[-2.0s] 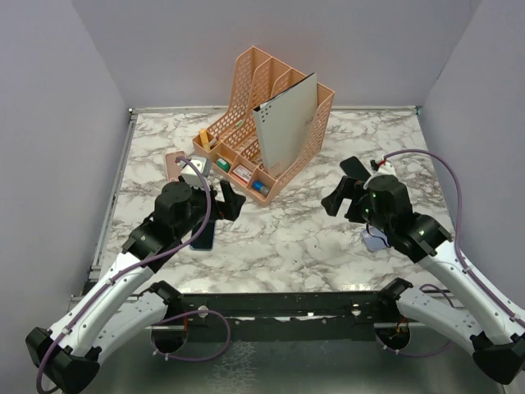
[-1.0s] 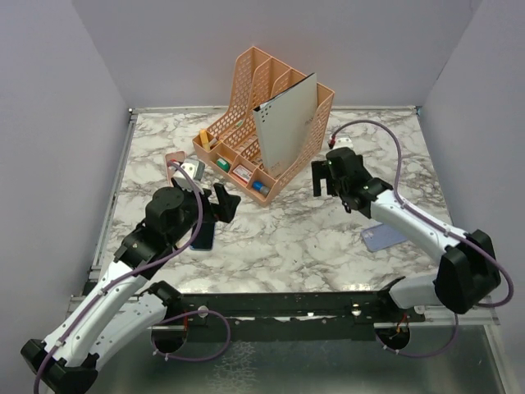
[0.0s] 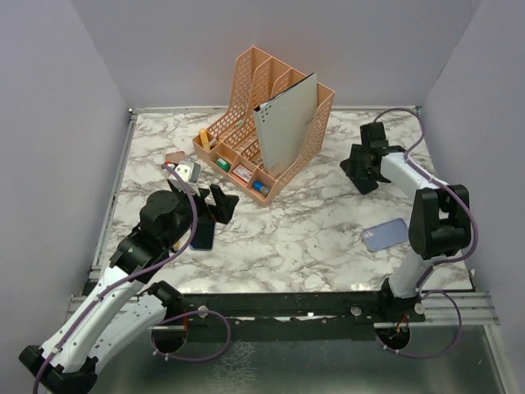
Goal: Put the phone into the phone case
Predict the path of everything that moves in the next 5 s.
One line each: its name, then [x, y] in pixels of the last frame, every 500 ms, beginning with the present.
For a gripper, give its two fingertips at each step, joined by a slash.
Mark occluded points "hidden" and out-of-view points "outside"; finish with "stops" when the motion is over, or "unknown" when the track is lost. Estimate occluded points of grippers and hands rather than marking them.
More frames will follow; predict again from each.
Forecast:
lavender phone case: [385, 235] [386, 235] [387, 236] [388, 236] [389, 234] [390, 231] [384, 224] [318, 207] [278, 237] [267, 247] [263, 246]
robot's left gripper: [210, 190]/[237, 196] [210, 190]/[237, 197] [208, 190]/[236, 196] [208, 190]/[236, 196] [209, 190]/[236, 197] [210, 190]/[237, 197] [207, 190]/[235, 196] [198, 197]/[227, 197] [195, 198]/[223, 192] [208, 218]/[234, 213] [232, 231]/[251, 228]
robot's right gripper: [355, 176]/[380, 180] [366, 193]/[382, 206] [369, 225]/[379, 236] [375, 225]/[380, 232] [377, 227]/[379, 229] [382, 223]/[382, 223] [374, 216]/[374, 216] [318, 215]/[318, 215] [283, 252]/[283, 252] [279, 258]/[279, 258] [275, 254]/[275, 254]

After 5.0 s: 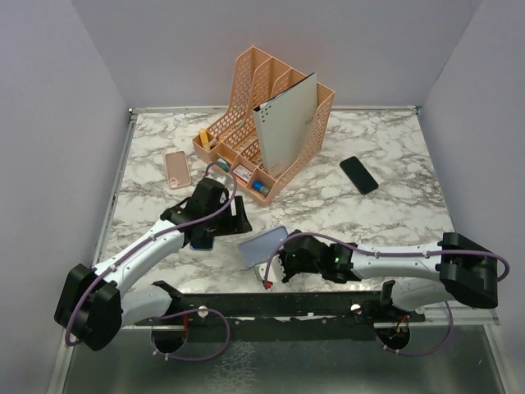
robot's left gripper: [231, 231]/[251, 228] [241, 233]/[259, 233] [248, 240]/[254, 239] [247, 245]/[253, 244] [247, 246]/[254, 245] [252, 247]/[261, 246] [255, 248]/[260, 248] [259, 247]/[259, 247] [255, 241]/[263, 239] [250, 217]/[274, 218] [237, 213]/[263, 219]
robot's right gripper: [275, 254]/[275, 254] [273, 256]/[273, 256] [274, 255]/[274, 255] [278, 256]/[277, 251] [281, 239]/[286, 224] [323, 180]/[341, 173] [340, 171]/[364, 167] [344, 170]/[369, 164] [345, 173]/[368, 166] stops

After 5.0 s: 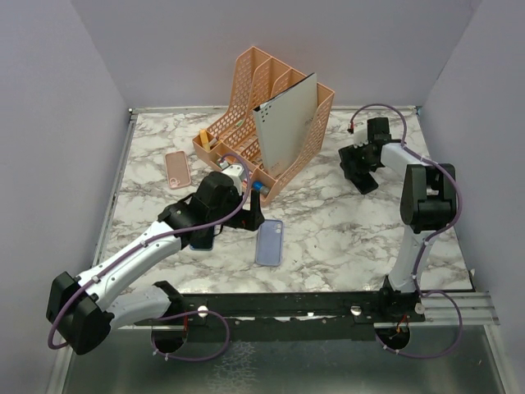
lavender phone case: [269, 242] [269, 242] [269, 242] [269, 242] [269, 242] [269, 242] [271, 242] [280, 244] stops
bare black phone: [358, 175] [358, 175] [359, 176] [358, 186] [348, 204] [329, 222] [318, 223] [305, 228] [281, 233] [276, 239] [277, 242]
robot's left gripper: [237, 213]/[263, 219] [236, 211]/[262, 218] [234, 210]/[260, 216] [232, 211]/[258, 216] [237, 234]/[261, 234] [248, 246]/[262, 244] [260, 249]/[269, 248] [268, 252]/[276, 250] [248, 234]/[258, 230] [246, 240]/[256, 236] [246, 240]/[256, 236]
robot's right gripper: [347, 176]/[369, 168] [348, 178]/[368, 171] [349, 177]/[367, 173] [348, 184]/[367, 185] [338, 206]/[356, 210] [320, 220]/[336, 226] [313, 217]/[327, 225] [297, 226]/[311, 232] [273, 230]/[289, 235] [265, 238]/[281, 240] [268, 239]/[285, 241]

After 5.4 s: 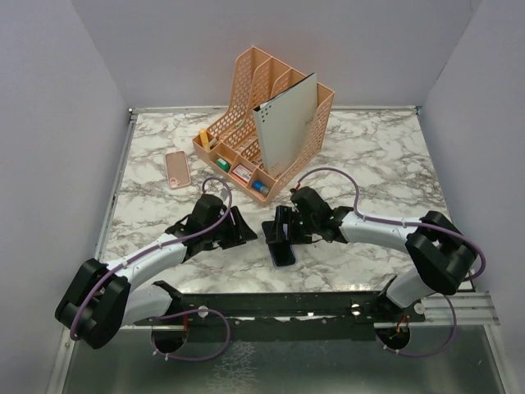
robot's left gripper: [246, 240]/[256, 236] [246, 241]/[256, 236] [246, 241]/[256, 236] [250, 242]/[260, 237] [259, 249]/[269, 246] [263, 246]/[270, 244] [267, 243]/[271, 242] [269, 243]/[272, 242] [270, 245]/[273, 243] [273, 245]/[277, 243] [271, 242]/[277, 240]
robot's right gripper: [268, 241]/[286, 242] [268, 242]/[287, 243] [266, 240]/[285, 241] [271, 237]/[284, 237] [280, 242]/[293, 241] [284, 244]/[294, 243] [283, 246]/[292, 245] [283, 246]/[291, 245] [283, 245]/[292, 245] [281, 244]/[298, 241] [288, 252]/[307, 245]

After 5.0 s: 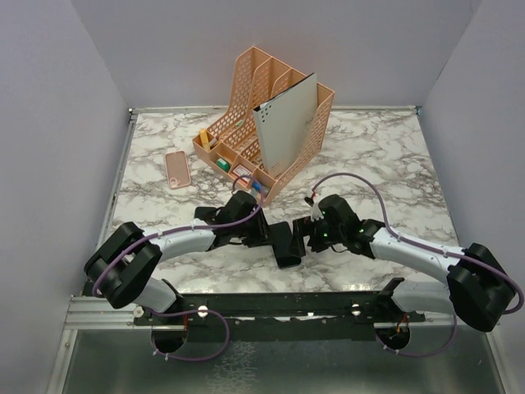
robot's right gripper: [288, 251]/[306, 244] [290, 261]/[307, 254] [286, 267]/[303, 258] [285, 266]/[296, 260] [280, 269]/[295, 260] [279, 272]/[294, 261] [281, 267]/[290, 260] [285, 267]/[290, 264] [280, 266]/[297, 259] [285, 250]/[295, 248] [289, 251]/[293, 250]

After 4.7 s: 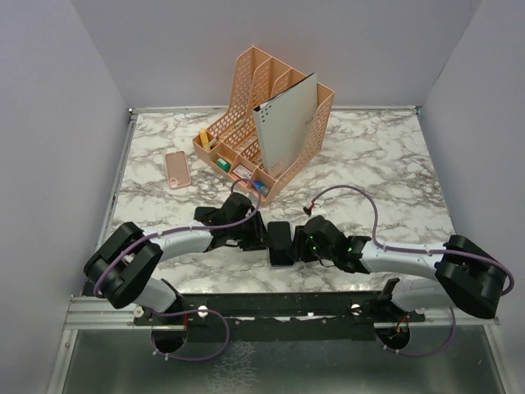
robot's right gripper: [288, 252]/[295, 251] [286, 251]/[296, 250] [284, 250]/[297, 250] [278, 247]/[292, 247] [278, 249]/[291, 250] [280, 252]/[291, 253] [283, 252]/[297, 254] [282, 250]/[297, 253] stops

